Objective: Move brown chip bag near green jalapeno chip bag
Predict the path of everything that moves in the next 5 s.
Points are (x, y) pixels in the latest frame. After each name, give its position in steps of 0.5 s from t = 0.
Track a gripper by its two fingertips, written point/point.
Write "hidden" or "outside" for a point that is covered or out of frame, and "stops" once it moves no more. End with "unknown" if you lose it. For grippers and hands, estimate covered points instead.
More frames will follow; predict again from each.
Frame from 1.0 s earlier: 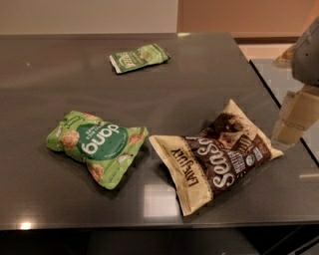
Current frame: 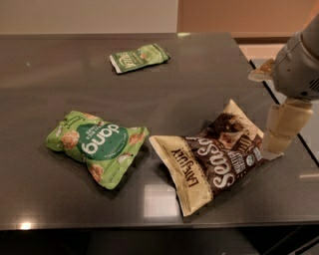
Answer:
brown chip bag: (215, 156) (215, 156) (215, 154) (215, 150) (215, 147) (217, 142) (211, 126) (201, 106) (188, 86) (180, 72) (175, 67)
robot gripper: (249, 77)/(268, 156) (236, 92)/(263, 169) (230, 107)/(255, 168) (229, 122)/(247, 160) (227, 136)/(238, 152) (230, 133)/(236, 145) (223, 115)/(227, 126) (211, 94)/(214, 103) (198, 74)/(200, 82) (189, 62)/(191, 69) (185, 58)/(187, 65)

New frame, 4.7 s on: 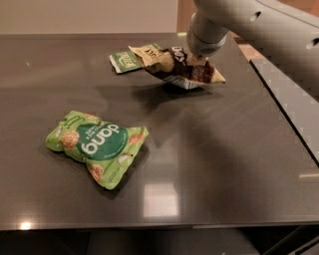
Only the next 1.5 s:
brown chip bag: (177, 67) (175, 67) (172, 68) (170, 68)

